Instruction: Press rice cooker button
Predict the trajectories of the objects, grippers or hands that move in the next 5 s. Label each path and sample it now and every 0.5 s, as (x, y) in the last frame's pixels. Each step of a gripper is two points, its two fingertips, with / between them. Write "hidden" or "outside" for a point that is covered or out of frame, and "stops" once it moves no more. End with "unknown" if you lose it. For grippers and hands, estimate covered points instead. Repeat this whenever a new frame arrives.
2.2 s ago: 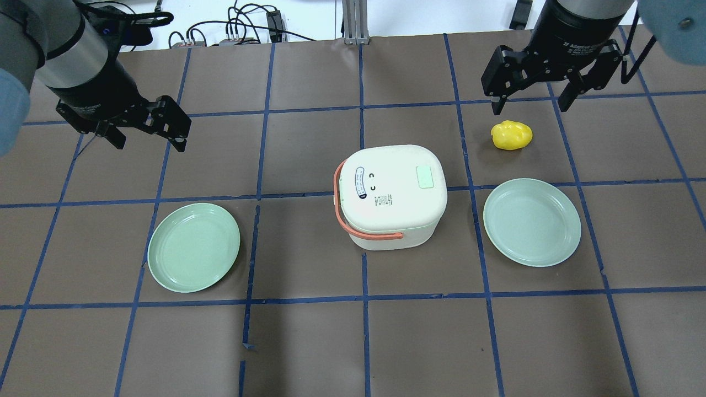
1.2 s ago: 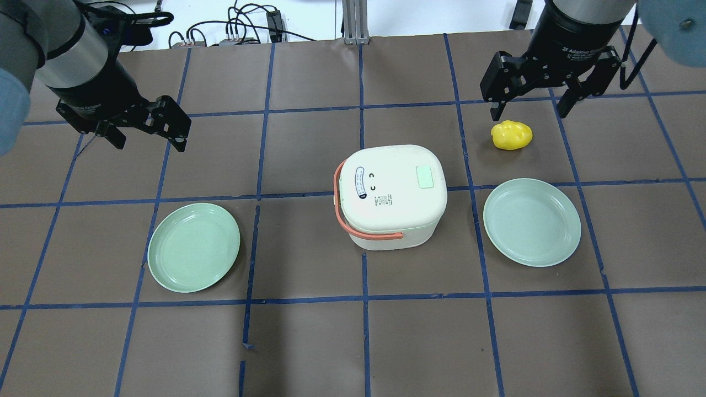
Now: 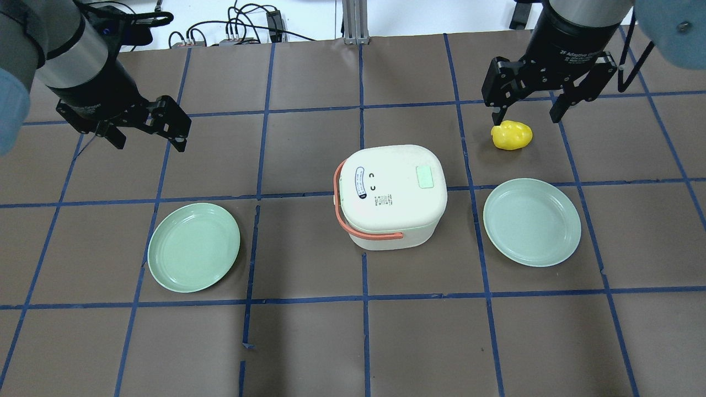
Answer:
robot's right gripper: (497, 121)/(551, 118) (521, 129)/(526, 129) (501, 133)/(501, 133) (456, 155)/(457, 155) (438, 175)/(438, 175) (430, 174)/(431, 174) (429, 173)/(429, 173) (428, 175)/(429, 175) (428, 176)/(428, 176) (427, 175)/(427, 175) (423, 157)/(427, 158)

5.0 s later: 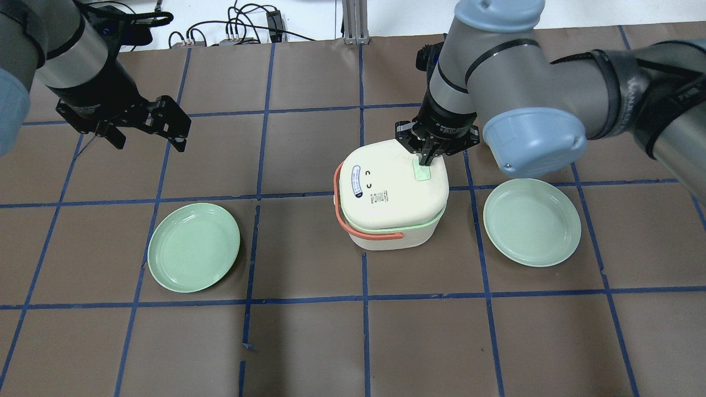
robot's right gripper: (422, 160)/(427, 160) (453, 124)/(463, 124) (504, 115)/(552, 114) (501, 113)/(564, 117) (497, 115)/(559, 120) stops

